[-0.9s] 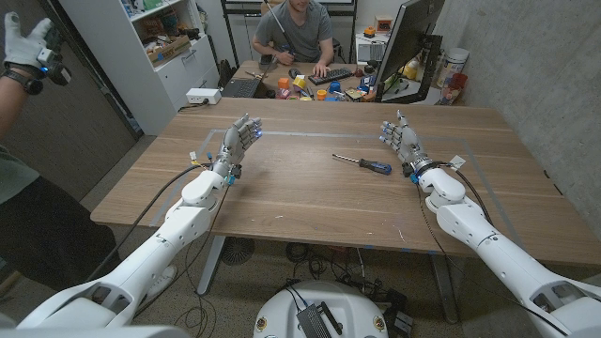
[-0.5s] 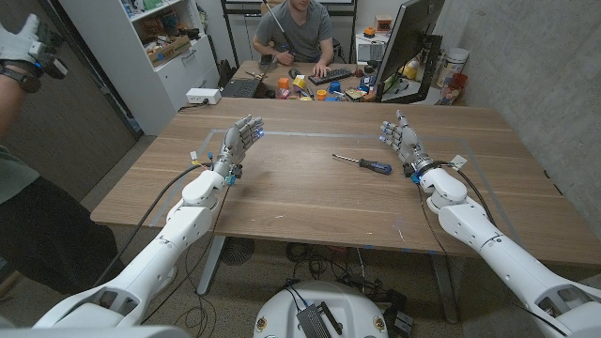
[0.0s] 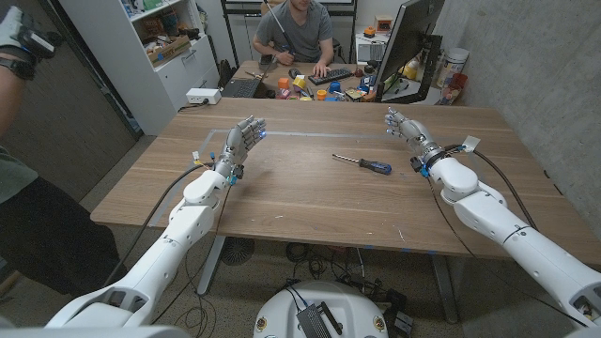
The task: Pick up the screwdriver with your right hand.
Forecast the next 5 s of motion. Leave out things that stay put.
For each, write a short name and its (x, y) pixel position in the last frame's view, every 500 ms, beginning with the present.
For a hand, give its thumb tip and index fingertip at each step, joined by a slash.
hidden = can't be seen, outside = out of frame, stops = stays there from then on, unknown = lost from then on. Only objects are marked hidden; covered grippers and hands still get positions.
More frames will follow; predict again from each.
right robot hand: (389, 108)/(386, 115) (374, 118)/(381, 115) (374, 128)/(385, 115) (368, 138)/(381, 117) (363, 147)/(375, 126) (361, 156)/(372, 134) (360, 164)/(370, 144) (361, 170)/(367, 151) (363, 171)/(365, 154) (366, 173)/(363, 157) (369, 175)/(365, 160)
gloved human hand: (15, 8)/(0, 13) outside (36, 42)/(19, 34) (39, 54)/(21, 45) (35, 71)/(22, 57) (46, 77)/(29, 66) (54, 82)/(37, 75) (54, 89)/(41, 81) (52, 93)/(46, 85) (50, 98)/(50, 89) (40, 83)/(42, 74)

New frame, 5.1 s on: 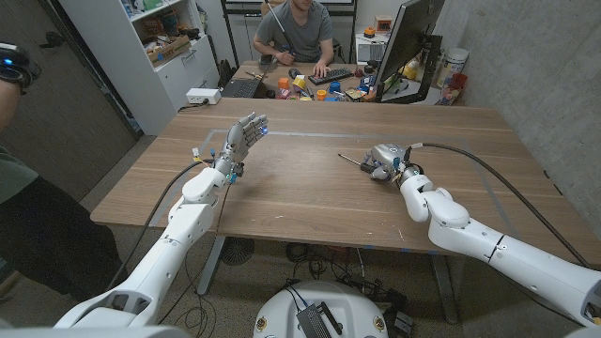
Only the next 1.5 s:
screwdriver with blue and black handle: (367, 168) (374, 137) (387, 90) (393, 54)
right robot hand: (370, 176)/(365, 161) (380, 143)/(376, 127) (393, 100)/(389, 80) (399, 69)/(396, 48)
gloved human hand: (37, 78)/(39, 69) (24, 46)/(27, 37) outside outside

